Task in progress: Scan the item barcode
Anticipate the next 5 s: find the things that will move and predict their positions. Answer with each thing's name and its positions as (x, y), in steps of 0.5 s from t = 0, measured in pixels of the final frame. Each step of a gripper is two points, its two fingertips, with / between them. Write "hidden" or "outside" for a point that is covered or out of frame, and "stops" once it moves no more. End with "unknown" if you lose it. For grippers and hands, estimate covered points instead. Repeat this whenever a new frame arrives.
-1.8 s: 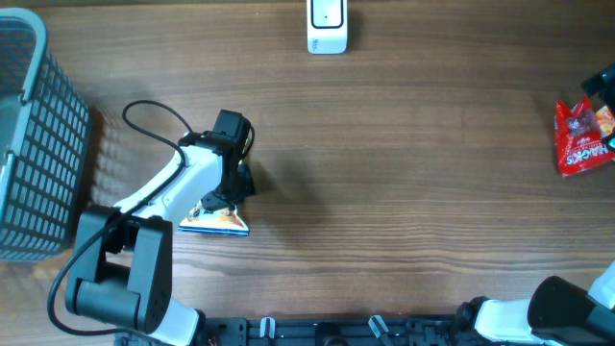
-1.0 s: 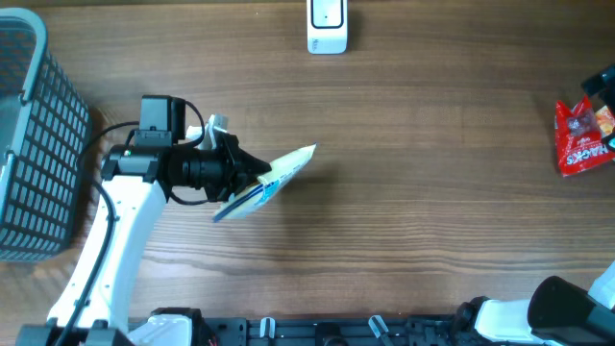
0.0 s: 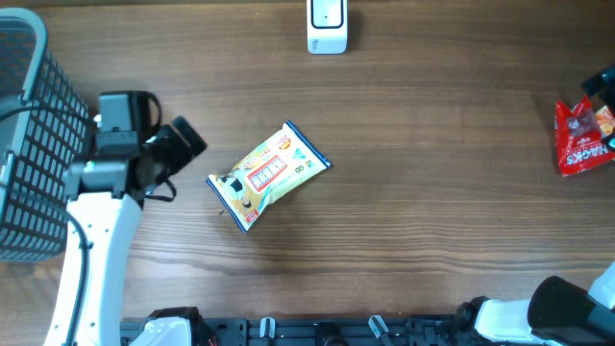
pale yellow packet with blue edges: (269, 175) (269, 175) (273, 173) (269, 168) (307, 190) (337, 207) (337, 207) (337, 207) (329, 190) (318, 169) (257, 163)
robot's left gripper: (156, 171)/(195, 139) (197, 198)/(230, 167) (221, 189)/(244, 166) (229, 171)/(229, 171) (270, 170)/(270, 170) (255, 182)/(270, 179) (208, 195)/(250, 170) (267, 218)/(301, 197) (305, 218)/(313, 212) (287, 176)/(287, 176) (244, 154)/(244, 154)
robot's right gripper: (592, 90)/outside (592, 90)/outside (592, 90)/outside (592, 90)/outside (592, 90)/outside (592, 90)/outside (601, 63)/outside (440, 132)/(480, 157) (430, 143)/(468, 167) (415, 145)/(455, 163) (368, 142)/(409, 141)

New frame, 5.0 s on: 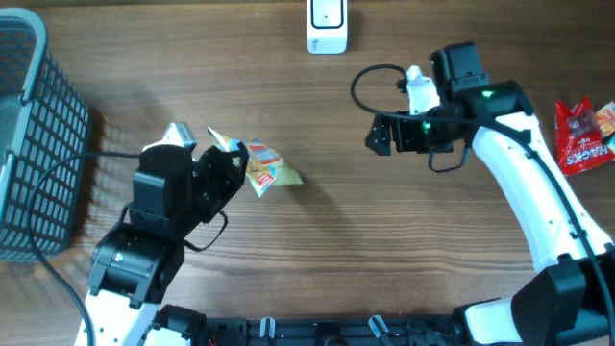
pale yellow packet with blue edges: (257, 163) (224, 154) (196, 129) (205, 136) (206, 134) (209, 133) (271, 106) (334, 80) (327, 85) (331, 67) (319, 35)
robot's left gripper: (244, 154)/(244, 154) (216, 144)/(216, 144) (182, 119)/(182, 119) (192, 119)/(192, 119) (198, 121)/(198, 121) (202, 126)/(201, 125) (156, 173)/(157, 118) (145, 205)/(158, 151) (151, 205)/(166, 153) stops
robot's right gripper: (368, 142)/(409, 141) (316, 142)/(343, 119) (261, 162)/(271, 122) (233, 189)/(231, 136) (229, 160)/(234, 127) (229, 145)/(232, 134) (277, 91)/(279, 90) (330, 85)/(330, 87) (325, 91)/(326, 93) (328, 75)/(328, 76) (326, 39)/(329, 38)

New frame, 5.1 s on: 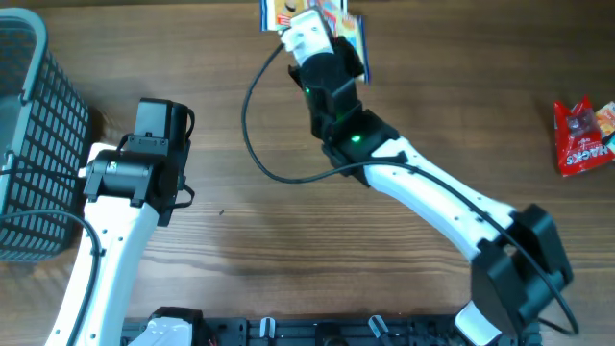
pale yellow packet with blue edges: (316, 29) (319, 22) (319, 12) (412, 53) (528, 107) (613, 146) stops
robot's right gripper: (324, 24)/(326, 23) (314, 30)/(315, 28) (325, 10)/(326, 8) (340, 7)/(342, 6) (593, 72)/(602, 73) (583, 78)/(610, 82) (480, 42)/(507, 45) (427, 42)/(459, 42) (370, 131)/(394, 94) (372, 155)/(422, 151) (407, 185)/(461, 185)

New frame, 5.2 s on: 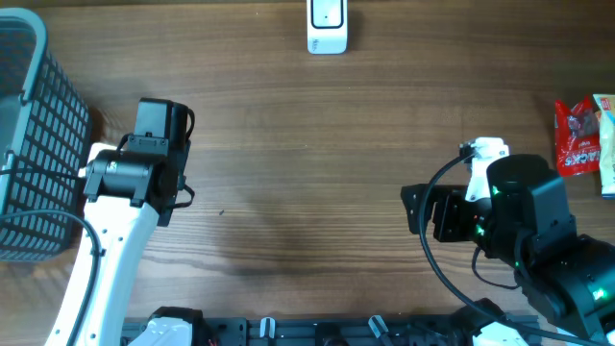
robot's left gripper: (151, 205)/(165, 153) (151, 205)/(165, 153) (151, 205)/(165, 153) (151, 205)/(166, 153) (151, 205)/(165, 153) (151, 205)/(165, 153) (151, 205)/(165, 153) (151, 205)/(165, 153) (150, 205)/(165, 153) (102, 264)/(106, 205) (137, 198)/(168, 166)
robot's right gripper: (404, 191)/(457, 190) (388, 185)/(440, 186) (396, 187)/(441, 186) (408, 186)/(451, 172) (422, 183)/(469, 173) (430, 181)/(480, 173) (436, 179)/(487, 173) stops

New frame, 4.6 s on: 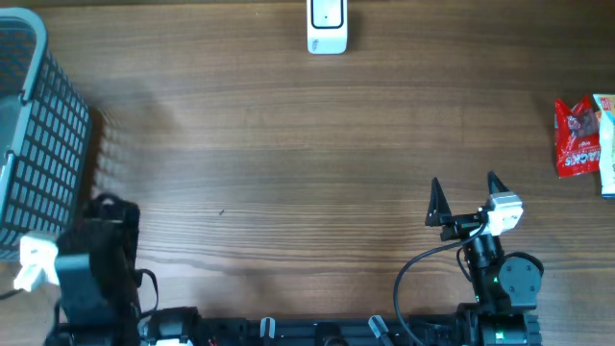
robot's left gripper: (103, 253)/(110, 198) (148, 179)/(187, 162) (167, 175)/(215, 179) (160, 184)/(210, 183) (148, 186)/(199, 182) stops

